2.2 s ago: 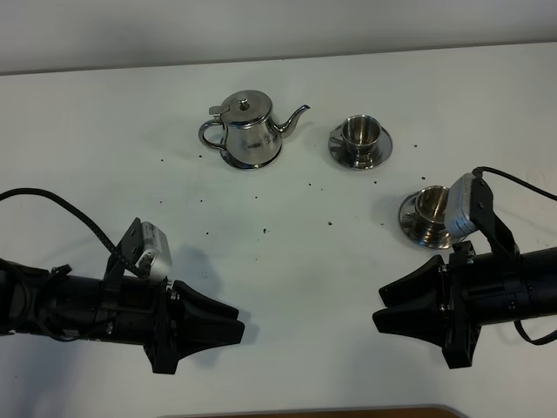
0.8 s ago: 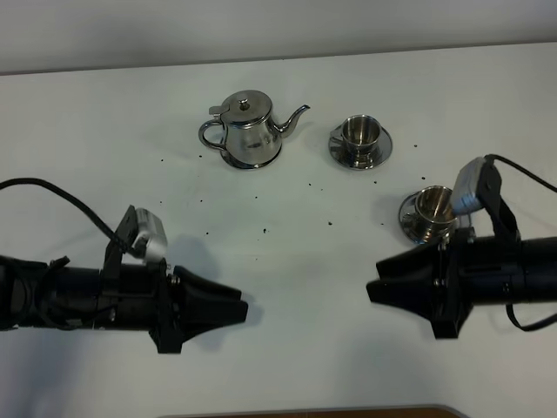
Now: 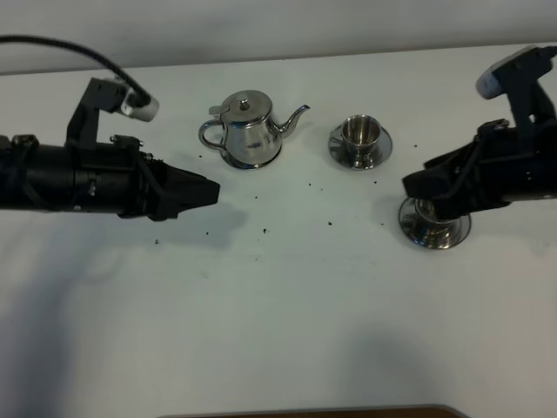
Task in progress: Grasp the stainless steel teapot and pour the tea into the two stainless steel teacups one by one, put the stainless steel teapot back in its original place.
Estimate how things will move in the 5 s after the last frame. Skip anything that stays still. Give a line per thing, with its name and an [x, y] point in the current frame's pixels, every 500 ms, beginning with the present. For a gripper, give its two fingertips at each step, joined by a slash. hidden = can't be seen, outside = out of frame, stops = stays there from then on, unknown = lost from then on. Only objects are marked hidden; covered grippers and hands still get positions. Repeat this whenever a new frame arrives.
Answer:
left gripper: [218, 187]/[218, 195] [184, 144]/[182, 153] [181, 130]/[179, 139] [180, 122]/[178, 131] [179, 121]/[178, 130] [179, 120]/[177, 128] [178, 117]/[176, 125] [176, 116]/[173, 125] [170, 113]/[167, 132] [179, 115]/[177, 142] [195, 108]/[193, 138]
right gripper: [425, 166]/[405, 185] [545, 212]/[524, 250] outside outside outside outside outside outside outside outside outside

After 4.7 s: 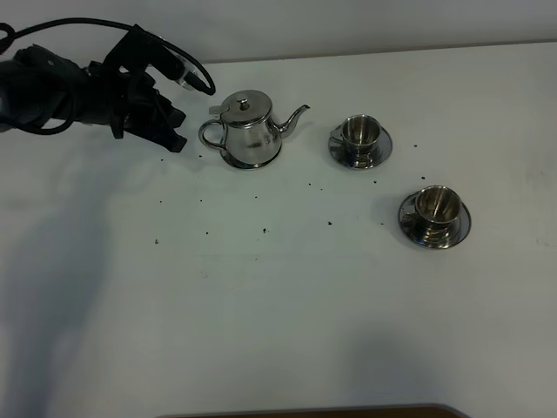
left gripper: [184, 117]/[183, 145] [202, 104]/[198, 135] [216, 111]/[205, 140] [215, 126]/[205, 150] [216, 142]/[204, 160] [207, 145]/[198, 157] [209, 153]/[204, 164] [239, 155]/[221, 165] [220, 151]/[191, 165] [238, 147]/[214, 160] [251, 147]/[230, 161]

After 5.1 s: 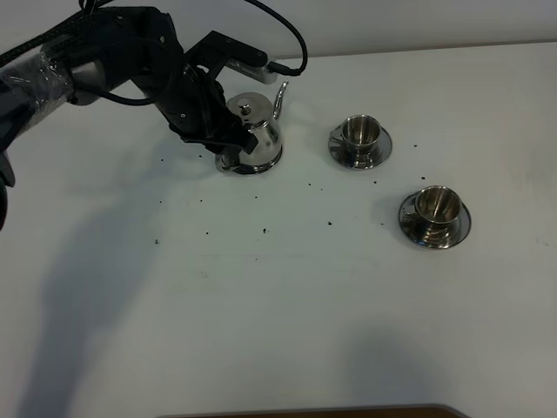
stainless steel teapot: [251, 132] [251, 131] [253, 130] [254, 129] [255, 128] [253, 122] [252, 118] [249, 115] [247, 105] [245, 94] [248, 101]
left gripper: [254, 147]/[233, 162] [259, 152]/[238, 162] [260, 154]/[237, 162] [260, 154]/[238, 161] [260, 154]/[239, 161] [259, 149]/[238, 155] [258, 145]/[235, 152] [254, 140]/[231, 147] [252, 125]/[227, 133] [250, 109]/[224, 118] [252, 116]/[226, 126]

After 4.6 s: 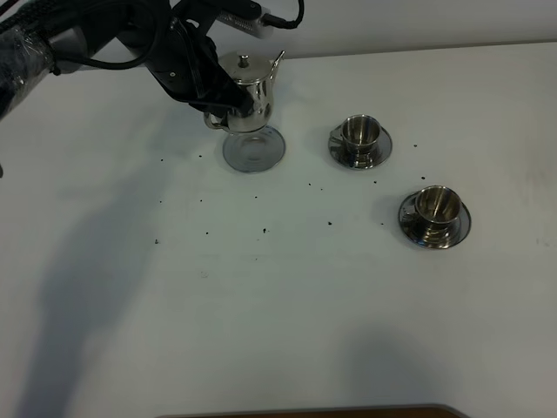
stainless steel teapot: [245, 92] [249, 103] [253, 115] [257, 126] stops
left gripper: [250, 106]/[223, 115] [253, 119]/[227, 128] [256, 131]/[231, 142] [258, 144]/[235, 155] [257, 144]/[235, 155] [255, 138]/[233, 146] [252, 134]/[230, 141] [248, 123]/[226, 136] [245, 118]/[223, 134] [242, 115]/[219, 133] [250, 120]/[230, 135]

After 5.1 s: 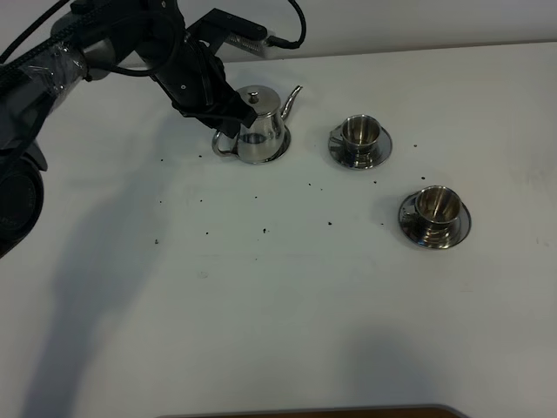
stainless steel teapot: [257, 125] [259, 122] [261, 119] [263, 117] [262, 115] [262, 113] [260, 113] [257, 113] [254, 107] [253, 103] [254, 101]
left gripper: [252, 121]/[232, 135] [256, 122]/[236, 135] [259, 124]/[239, 136] [263, 125]/[243, 136] [263, 123]/[243, 134] [262, 120]/[243, 133] [260, 117]/[240, 131] [257, 115]/[237, 130] [254, 107]/[233, 124] [254, 103]/[232, 119] [256, 102]/[234, 118]

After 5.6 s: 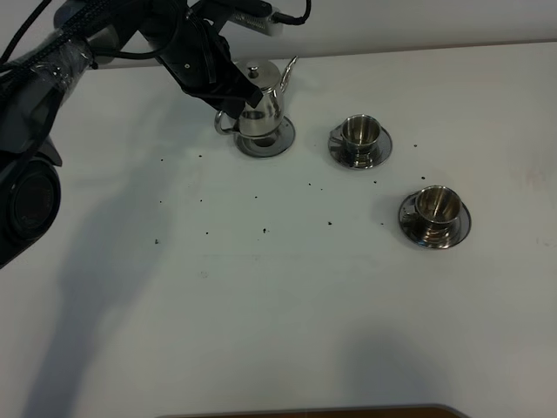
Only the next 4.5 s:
stainless steel teapot: [256, 98] [264, 103] [266, 107] [266, 110] [265, 114] stops
left gripper: [259, 102]/[237, 116] [264, 109]/[244, 121] [266, 113]/[246, 125] [265, 115]/[247, 128] [265, 119]/[248, 133] [265, 121]/[250, 137] [260, 118]/[241, 137] [259, 117]/[239, 134] [261, 122]/[240, 139] [265, 122]/[244, 137]

